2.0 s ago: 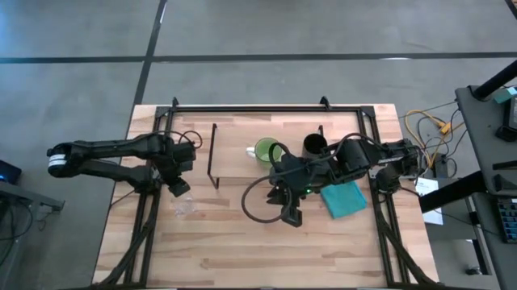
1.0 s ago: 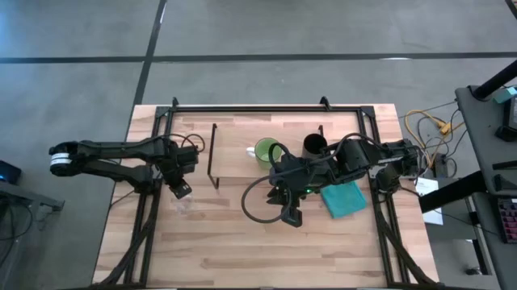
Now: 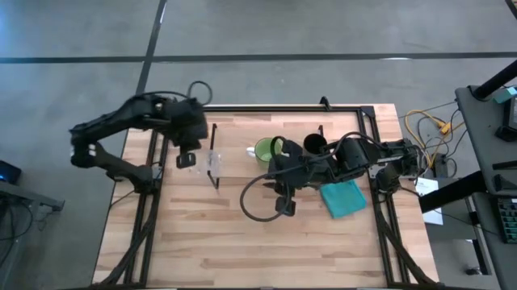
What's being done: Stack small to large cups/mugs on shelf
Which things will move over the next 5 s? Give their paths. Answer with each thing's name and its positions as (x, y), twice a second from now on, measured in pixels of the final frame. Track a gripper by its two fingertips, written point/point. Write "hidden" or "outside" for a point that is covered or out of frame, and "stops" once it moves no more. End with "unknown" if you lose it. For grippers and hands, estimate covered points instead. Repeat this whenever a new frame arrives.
clear glass mug: (210, 162) (224, 159) (229, 156) (229, 155) (231, 156) (232, 157) stops
robot's left gripper: (201, 146)/(201, 146) (220, 145)/(220, 145) (224, 142)/(224, 142) (225, 142)/(225, 142) (226, 141)/(226, 141) (228, 141)/(228, 143) (229, 142)/(228, 144) (229, 143)/(228, 145) (234, 144)/(233, 147) (239, 148)/(238, 151) (240, 151)/(239, 154)

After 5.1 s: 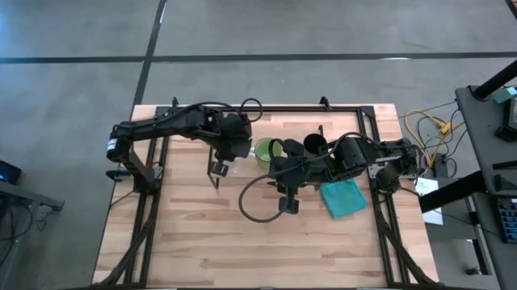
robot's left gripper: (239, 151)/(238, 154) (238, 160)/(238, 163) (235, 175)/(235, 176) (229, 172)/(229, 172) (235, 174)/(235, 174) (235, 169)/(235, 169) (235, 165)/(235, 165) (235, 164)/(235, 164) (230, 164)/(230, 164) (190, 138)/(190, 138) (174, 134)/(174, 134)
robot's right gripper: (268, 182)/(268, 177) (268, 182)/(268, 177) (268, 177)/(268, 177) (270, 168)/(270, 168) (270, 169)/(270, 169) (270, 169)/(270, 169) (270, 169)/(270, 169) (270, 169)/(270, 169) (271, 168)/(271, 168) (284, 159)/(284, 159) (324, 138)/(324, 138)

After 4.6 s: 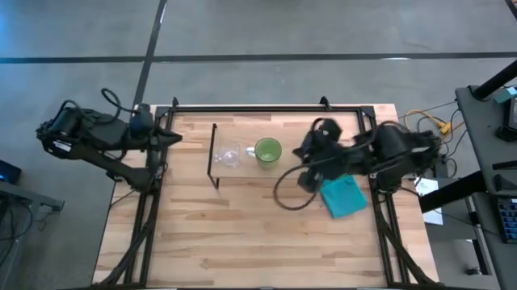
robot's left gripper: (185, 136)/(185, 136) (170, 133)/(170, 133) (161, 135)/(161, 135) (158, 136)/(158, 136) (170, 142)/(170, 142) (182, 149)/(182, 149) (195, 158)/(195, 158) (203, 176)/(203, 176) (205, 179)/(205, 179) stops
robot's right gripper: (291, 153)/(291, 153) (331, 136)/(331, 136) (338, 152)/(338, 152) (343, 158)/(343, 158) (343, 167)/(343, 167) (333, 176)/(333, 176) stops

